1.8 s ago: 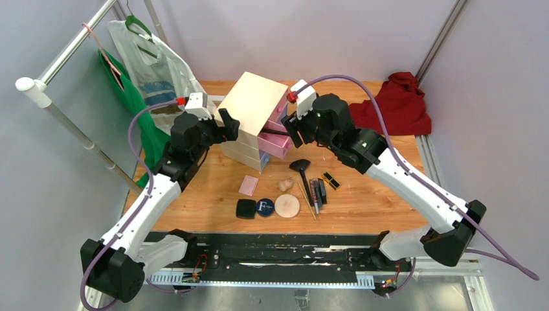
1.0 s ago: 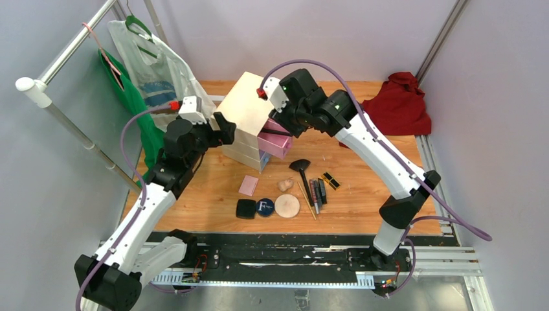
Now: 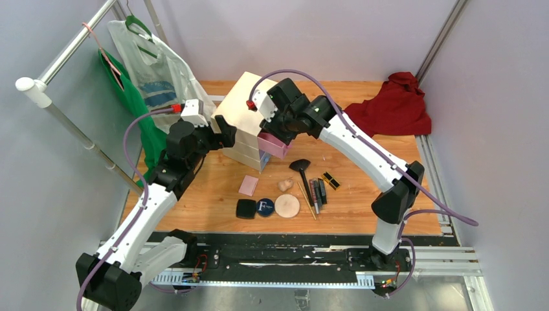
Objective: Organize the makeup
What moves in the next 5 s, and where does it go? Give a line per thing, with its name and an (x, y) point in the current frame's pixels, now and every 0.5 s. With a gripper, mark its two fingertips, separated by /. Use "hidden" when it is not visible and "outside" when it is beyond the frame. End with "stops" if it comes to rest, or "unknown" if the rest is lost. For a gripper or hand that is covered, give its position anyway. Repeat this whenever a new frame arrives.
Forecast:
black powder brush: hidden hidden hidden hidden hidden hidden (279, 118) (266, 116) (249, 113) (243, 110) (240, 115)
robot's left gripper: (211, 128)/(235, 127) (211, 130)/(235, 128) (211, 130)/(235, 128) (210, 130)/(235, 128) (206, 128)/(231, 126) (206, 129)/(231, 126) (198, 128)/(224, 125) (194, 129)/(220, 126) (190, 134)/(215, 129) stops
robot's right gripper: (279, 138)/(285, 129) (280, 136)/(283, 130) (281, 134)/(282, 132) (286, 129)/(287, 127) (295, 131)/(296, 129) (308, 129)/(309, 127) (302, 130)/(303, 128) (281, 126)/(282, 124) (268, 122)/(269, 120) (261, 118)/(262, 116) (258, 123)/(258, 121)

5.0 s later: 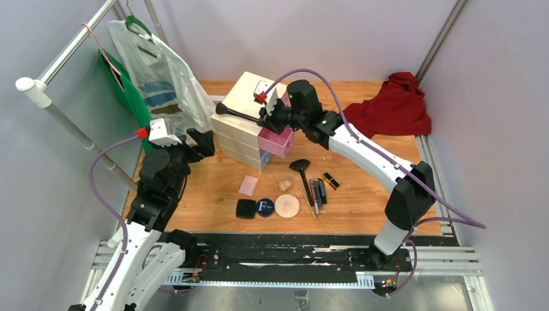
black powder brush: (240, 115) (243, 113) (261, 103) (304, 105) (321, 120) (317, 131) (319, 136) (325, 138) stops
robot's left gripper: (186, 135)/(211, 130) (186, 135)/(211, 130) (189, 135)/(214, 130) (195, 135)/(220, 130) (199, 134)/(224, 130) (200, 134)/(225, 130) (201, 134)/(225, 130) (201, 134)/(225, 130) (200, 134)/(225, 130) (201, 128)/(226, 125) (204, 127)/(229, 124)
robot's right gripper: (258, 123)/(258, 121) (257, 123)/(258, 121) (277, 111)/(279, 110) (316, 122)/(318, 121) (332, 138)/(334, 138) (322, 145)/(324, 144) (321, 146)/(323, 146) (330, 147)/(331, 147) (329, 150)/(335, 150) (325, 141)/(334, 139) (315, 182)/(321, 180)

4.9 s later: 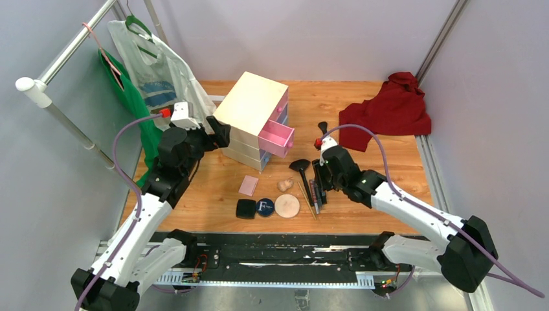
grey makeup pen: (318, 195) (318, 195) (318, 195) (318, 195) (320, 193) (320, 192) (323, 154) (302, 128) (285, 114) (276, 116) (270, 118)
robot's right gripper: (316, 179)/(322, 176) (315, 192)/(320, 190) (315, 192)/(318, 190) (317, 192)/(320, 191) (317, 191)/(320, 189) (317, 190)/(318, 190) (325, 156)/(326, 156) (302, 120)/(303, 119) (287, 110)/(288, 109) (279, 120)/(280, 119) (272, 121)/(273, 120)

